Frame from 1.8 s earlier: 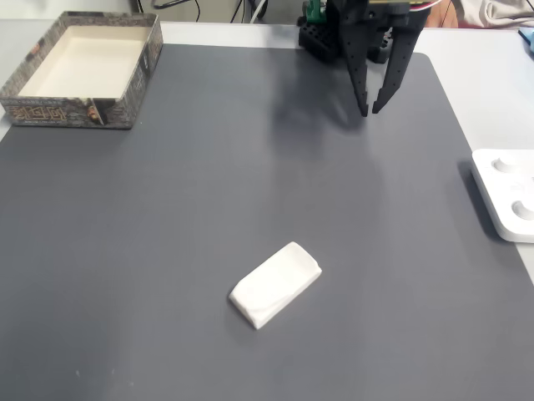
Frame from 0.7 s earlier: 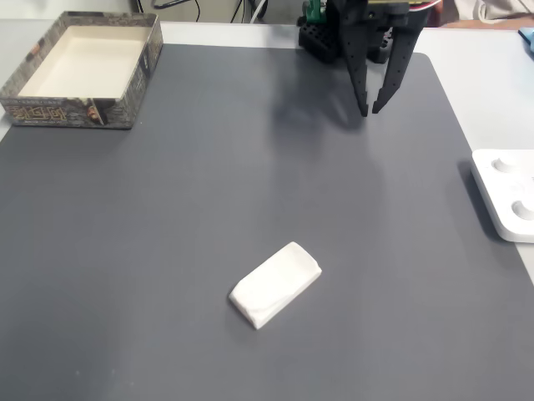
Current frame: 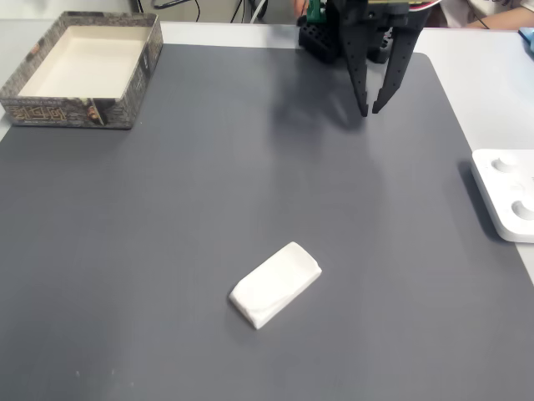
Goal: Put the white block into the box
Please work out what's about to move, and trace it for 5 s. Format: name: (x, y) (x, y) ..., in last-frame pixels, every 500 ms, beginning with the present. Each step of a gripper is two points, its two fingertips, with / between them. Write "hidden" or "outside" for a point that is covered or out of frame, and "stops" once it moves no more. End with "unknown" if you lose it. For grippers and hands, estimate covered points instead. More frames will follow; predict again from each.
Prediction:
black robot gripper: (365, 115)/(375, 113) (362, 110)/(372, 108) (360, 106)/(370, 103) (356, 109)/(367, 107) (351, 118)/(363, 116) (334, 165)/(347, 164) (312, 221)/(325, 222) (291, 242)/(304, 244) (283, 241)/(295, 245) (279, 242)/(291, 246) (277, 246)/(290, 250)

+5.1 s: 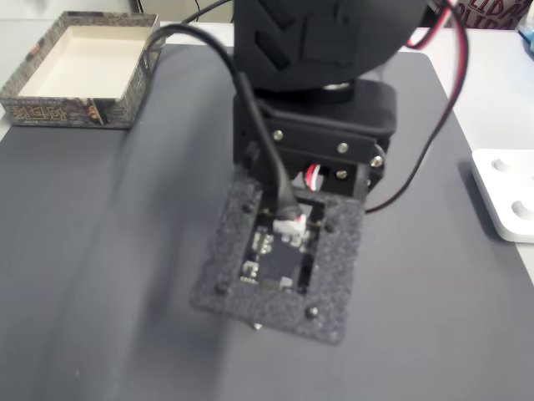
white block: (275, 284) (275, 284) (275, 284) (275, 284) (275, 284) (275, 284) (275, 284) (271, 283) (272, 270) (272, 256) (272, 216)
black robot gripper: (277, 247)/(290, 251) (273, 251)/(282, 256) (265, 255)/(275, 265) (260, 247)/(298, 282) (258, 244)/(307, 284) (257, 256)/(305, 295) (254, 266)/(304, 305) (256, 269)/(295, 300) (258, 255)/(295, 284) (259, 240)/(295, 269) (259, 197)/(295, 228)

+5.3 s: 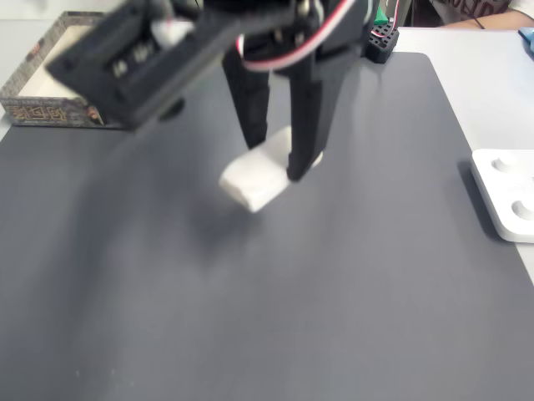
white block: (270, 168) (254, 50) (199, 45) (145, 40) (91, 34) (87, 41) (89, 58) (91, 76) (95, 79) stops
black robot gripper: (257, 146)/(294, 180) (243, 31)/(269, 60) (190, 27)/(213, 54) (137, 24)/(157, 48) (84, 20)/(101, 43) (74, 31)/(105, 46) (75, 50)/(110, 60) (76, 69)/(115, 78) (78, 72)/(129, 79) (63, 63)/(119, 74) (35, 8)/(101, 30)

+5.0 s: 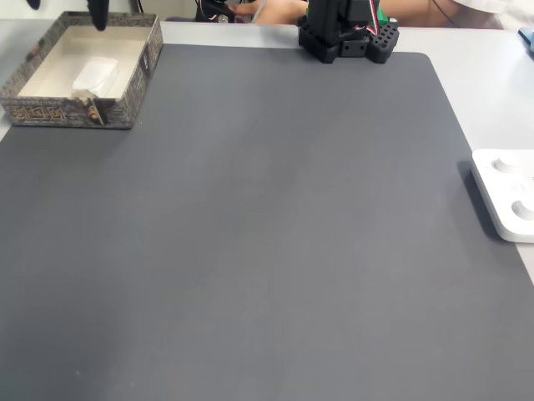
black robot gripper: (35, 8)/(101, 30) (136, 0)/(152, 7) (224, 27)/(236, 28) (320, 73)/(330, 71) (366, 110)/(376, 107) (361, 118)/(371, 115) (346, 116)/(355, 114) (346, 115)/(361, 115) (342, 113)/(359, 114) (339, 113)/(348, 111) (339, 113)/(348, 111)

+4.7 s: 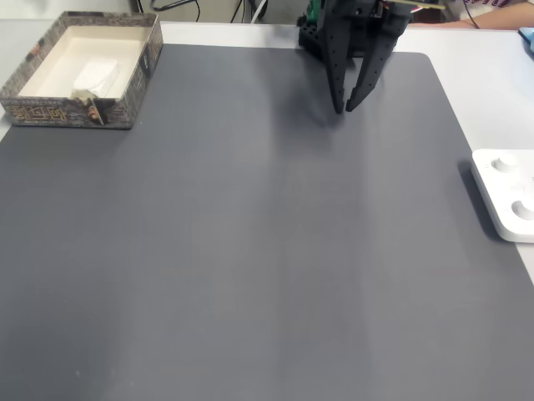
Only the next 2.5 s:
black robot gripper: (339, 113)/(348, 111) (339, 113)/(348, 111) (339, 113)/(348, 111) (350, 114)/(359, 112) (360, 115)/(370, 113) (360, 115)/(370, 113)

